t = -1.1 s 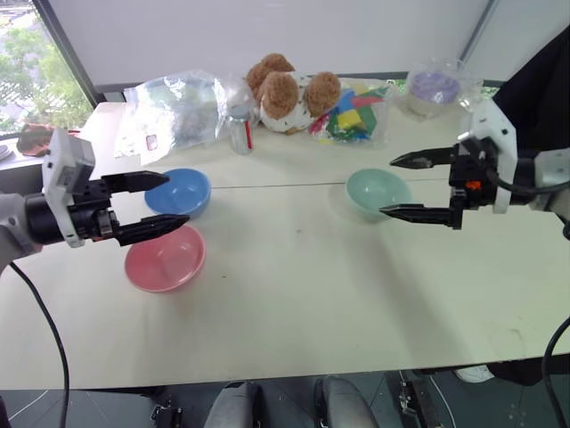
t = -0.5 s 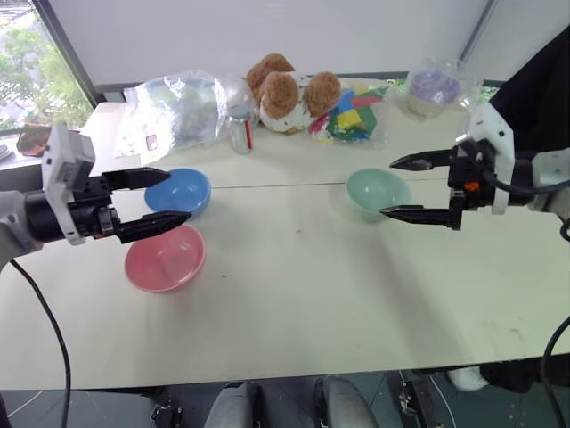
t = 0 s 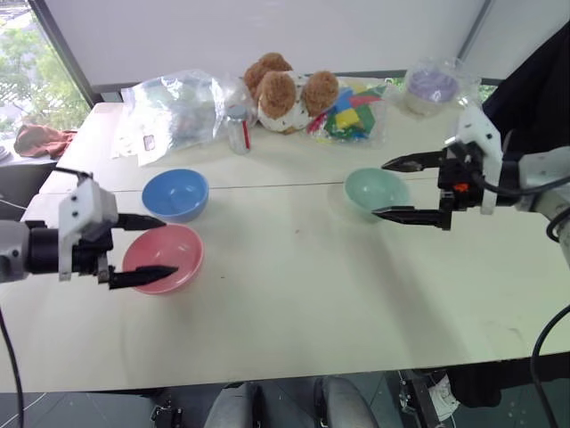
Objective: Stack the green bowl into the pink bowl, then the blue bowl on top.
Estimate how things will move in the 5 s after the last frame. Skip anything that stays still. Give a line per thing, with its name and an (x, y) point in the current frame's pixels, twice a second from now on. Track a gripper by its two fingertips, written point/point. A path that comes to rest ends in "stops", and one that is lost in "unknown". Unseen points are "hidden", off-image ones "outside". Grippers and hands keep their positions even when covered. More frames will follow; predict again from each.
pink bowl: (165, 259) (187, 246) (215, 229) (263, 226) (282, 242) stops
green bowl: (378, 193) (378, 193) (378, 193) (378, 193) (378, 193) (378, 193) (371, 189) (332, 199) (288, 230) (283, 238) (283, 238)
left gripper: (167, 224)/(179, 268) (186, 241)/(193, 275) (214, 246)/(219, 263) (261, 251)/(259, 265) (283, 249)/(271, 275) (245, 172)/(242, 219) (173, 134)/(184, 178) (149, 149)/(165, 188) (141, 157)/(161, 196) (147, 178)/(169, 216) (173, 193)/(183, 221)
right gripper: (381, 167)/(371, 211) (378, 169)/(368, 214) (377, 169)/(367, 214) (379, 168)/(369, 215) (383, 171)/(371, 216) (376, 187)/(366, 221) (367, 199)/(357, 220) (339, 214)/(330, 230) (298, 219)/(298, 247) (299, 167)/(305, 217) (361, 146)/(349, 192)

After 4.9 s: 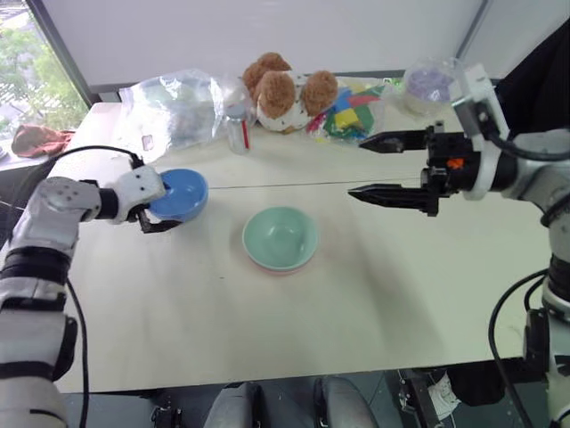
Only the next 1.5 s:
blue bowl: (177, 194) (175, 189) (266, 181) (289, 223)
left gripper: (171, 188)/(183, 222) (183, 210)/(187, 216) (252, 195)/(260, 213) (283, 230)/(273, 249)
right gripper: (358, 145)/(347, 192) (370, 147)/(356, 193) (402, 184)/(387, 227) (410, 192)/(392, 235)

